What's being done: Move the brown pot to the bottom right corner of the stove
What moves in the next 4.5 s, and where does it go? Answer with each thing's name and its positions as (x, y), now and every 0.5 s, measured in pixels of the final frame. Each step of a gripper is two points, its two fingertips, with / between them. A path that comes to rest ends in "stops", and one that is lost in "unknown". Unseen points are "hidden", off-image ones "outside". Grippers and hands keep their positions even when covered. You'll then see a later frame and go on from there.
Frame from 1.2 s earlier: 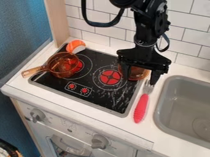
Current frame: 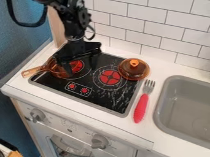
brown translucent pot: (60, 66) (60, 66) (60, 66) (61, 66) (63, 66) (68, 62) (92, 70) (112, 84) (114, 89) (114, 91)
black robot gripper: (71, 76)/(94, 69) (56, 74)/(76, 65) (50, 79)/(68, 68) (51, 80)/(62, 73) (54, 79)/(59, 76) (57, 72)/(61, 69) (77, 79)/(82, 75) (95, 91)/(101, 88) (95, 97)/(104, 94) (93, 100)/(104, 97)

